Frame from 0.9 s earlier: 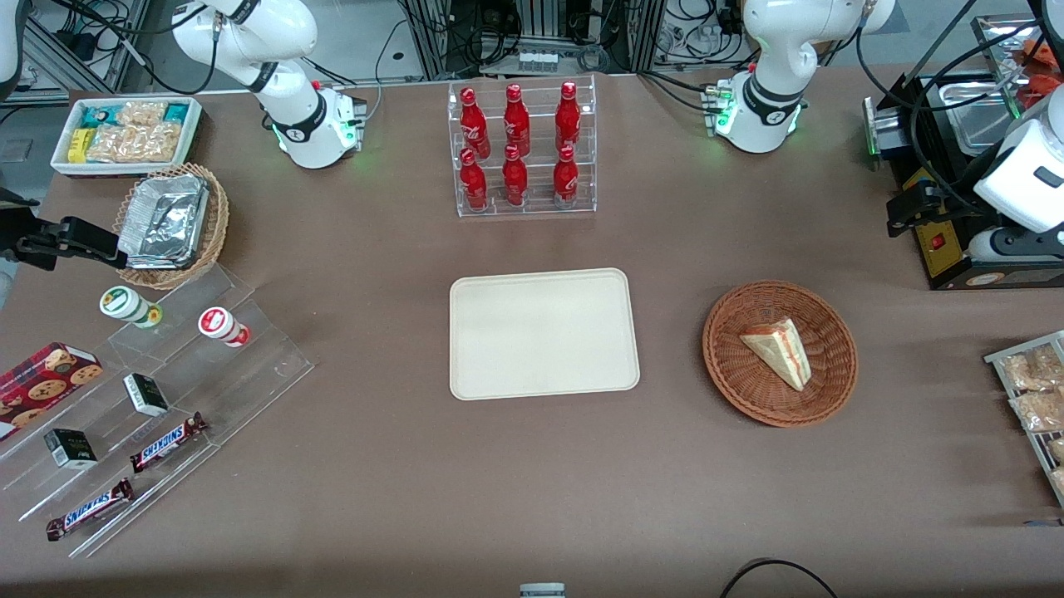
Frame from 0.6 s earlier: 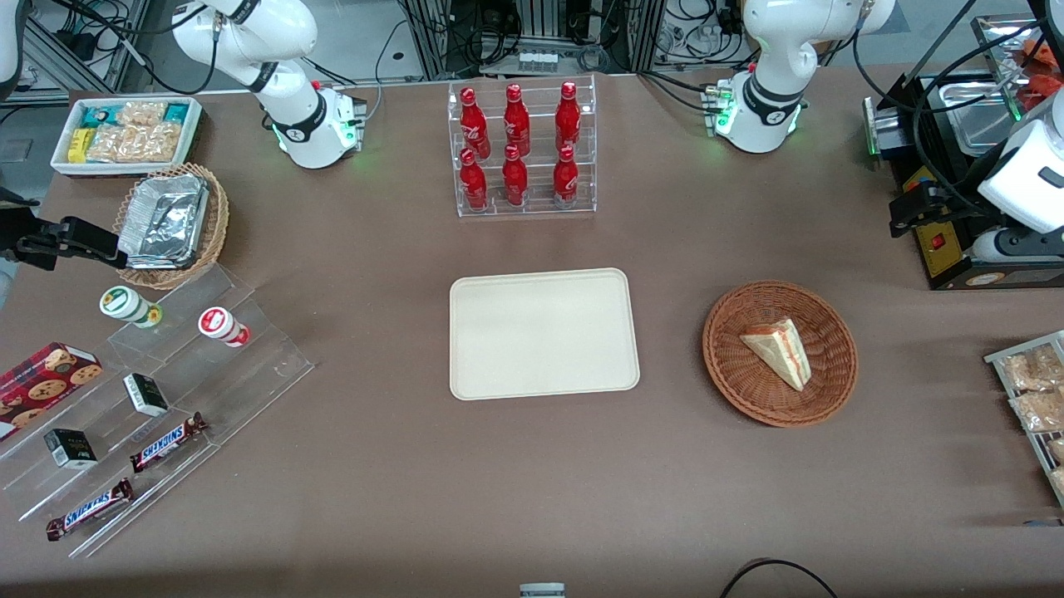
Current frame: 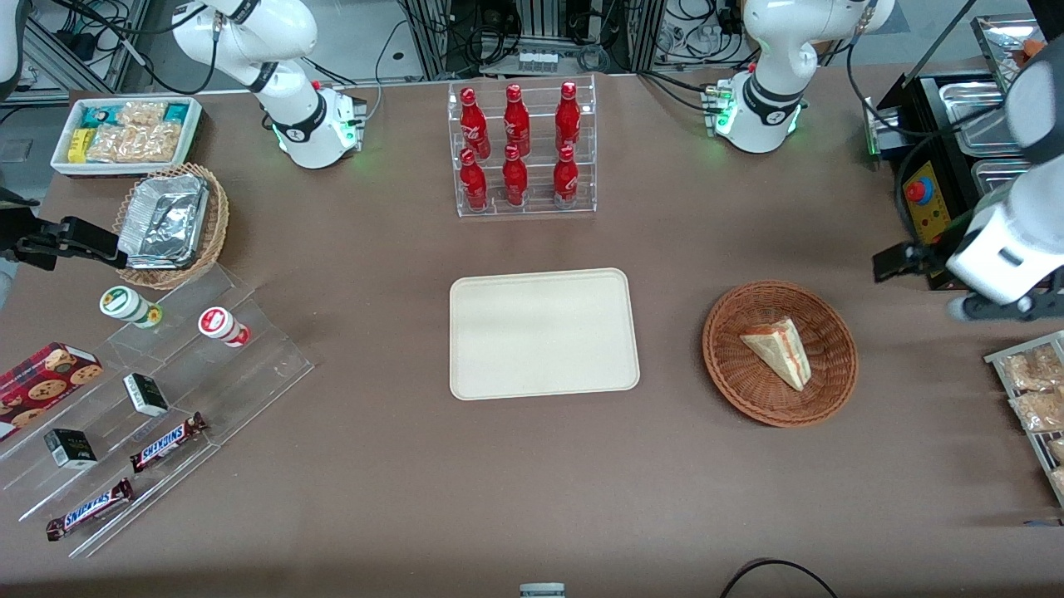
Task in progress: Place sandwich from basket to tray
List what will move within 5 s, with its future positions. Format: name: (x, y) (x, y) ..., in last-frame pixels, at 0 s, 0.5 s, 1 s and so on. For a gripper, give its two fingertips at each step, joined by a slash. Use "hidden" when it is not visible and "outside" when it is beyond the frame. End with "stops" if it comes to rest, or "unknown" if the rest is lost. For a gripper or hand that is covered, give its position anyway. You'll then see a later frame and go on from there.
triangular sandwich: (780, 350) (780, 350) (780, 350) (780, 350) (780, 351) (780, 354) (774, 335) (720, 322) (615, 319) (556, 325) (542, 329)
gripper: (878, 277)/(943, 274) (828, 329)/(878, 314) (783, 341)/(821, 316) (773, 336)/(810, 313) (763, 346)/(797, 323) (770, 345)/(785, 335) (787, 330)/(796, 324) (713, 295)/(722, 292) (607, 293)/(615, 291) (544, 306)/(552, 305) (536, 312)/(544, 312)

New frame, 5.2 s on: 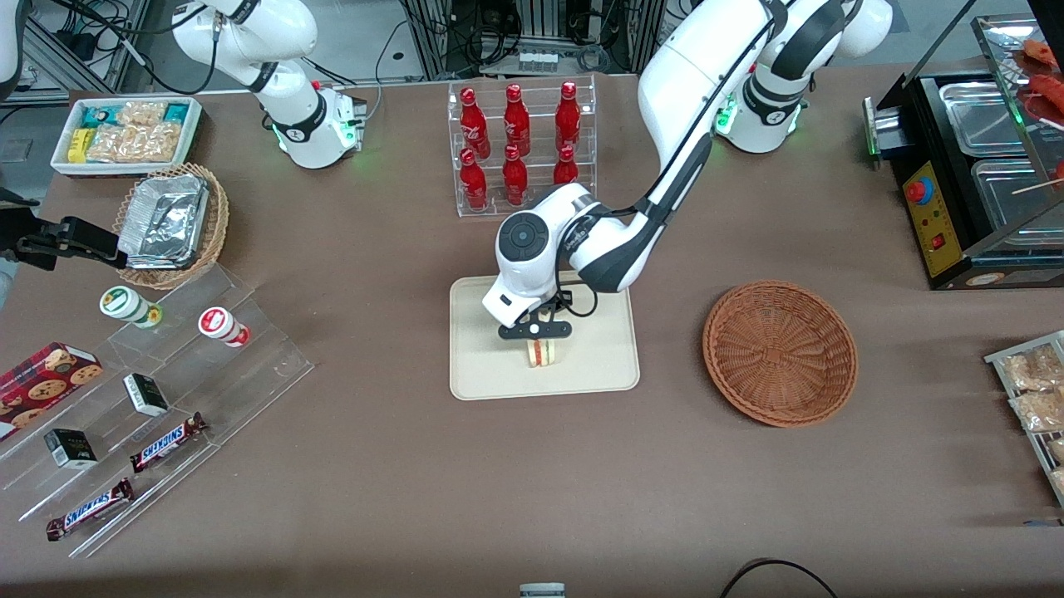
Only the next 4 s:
gripper: (536, 315)/(543, 315) (529, 316)/(550, 315) (518, 314)/(565, 309) (602, 308)/(656, 289) (714, 269)/(774, 251) (829, 243)/(894, 233) (887, 237)/(954, 228) (891, 241)/(959, 235) (904, 242)/(973, 237)

